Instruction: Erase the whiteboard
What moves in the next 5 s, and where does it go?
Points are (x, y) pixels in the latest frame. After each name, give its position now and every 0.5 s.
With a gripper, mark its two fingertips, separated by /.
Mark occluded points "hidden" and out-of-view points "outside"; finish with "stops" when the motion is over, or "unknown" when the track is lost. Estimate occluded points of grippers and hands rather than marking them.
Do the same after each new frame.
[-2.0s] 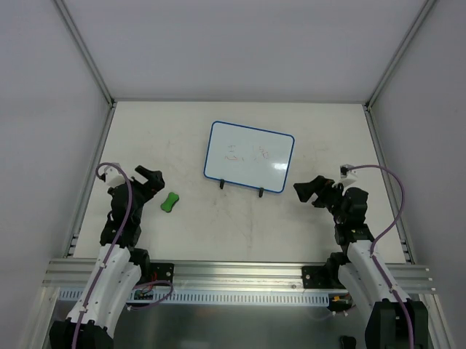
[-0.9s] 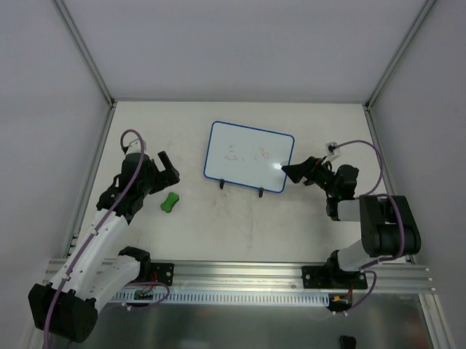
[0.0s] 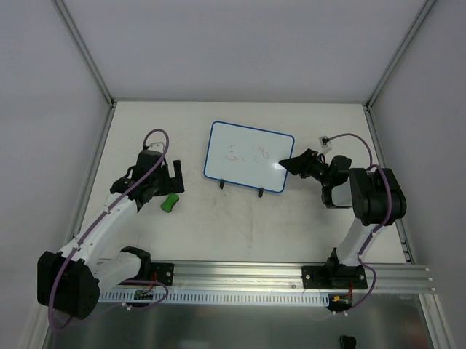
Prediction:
green bone-shaped eraser: (170, 202) (170, 202) (170, 202) (170, 202) (170, 202) (170, 202) (171, 203) (175, 198) (179, 188) (181, 173) (185, 171)
left gripper: (176, 161)/(156, 167) (186, 167)/(165, 170) (192, 165)/(172, 164) (194, 178)/(169, 177) (182, 204)/(159, 194) (180, 203)/(161, 195) (178, 202)/(166, 197) (181, 197)/(169, 194) (185, 184)/(174, 184) (185, 169)/(174, 171) (188, 165)/(179, 170)

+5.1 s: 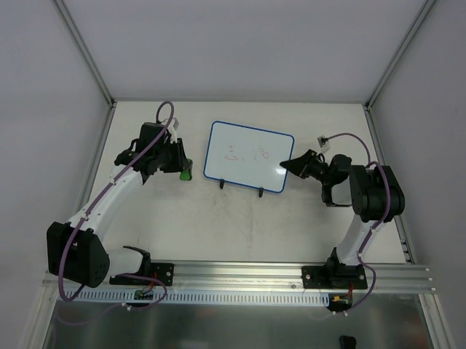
left gripper: (189, 164)/(180, 169) (193, 159)/(185, 166) (204, 153)/(196, 158) (219, 148)/(209, 151) (222, 147)/(212, 149) (225, 145)/(215, 147) (252, 153)/(241, 154) (234, 148)/(223, 149) (239, 145)/(228, 146) (265, 148)/(254, 147) (266, 151)/(255, 150)

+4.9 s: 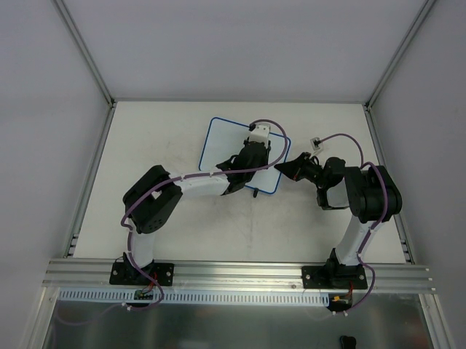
left gripper: (269, 151)/(258, 149) (256, 152)/(245, 151) (257, 155)/(246, 154) (277, 164)/(267, 161) (252, 150)/(241, 149) (216, 161)/(205, 163) (181, 183)/(170, 186) (188, 187)/(168, 191) (188, 183)/(167, 188) (173, 156)/(157, 169) (162, 165)/(147, 180)
right gripper: (274, 165)/(277, 169) (274, 165)/(277, 169) (274, 165)/(277, 169) (274, 165)/(277, 169) (274, 165)/(277, 169) (274, 165)/(277, 169) (274, 165)/(277, 169) (274, 165)/(277, 169) (272, 170)/(285, 181) (279, 171)/(292, 186) (291, 175)/(301, 194)

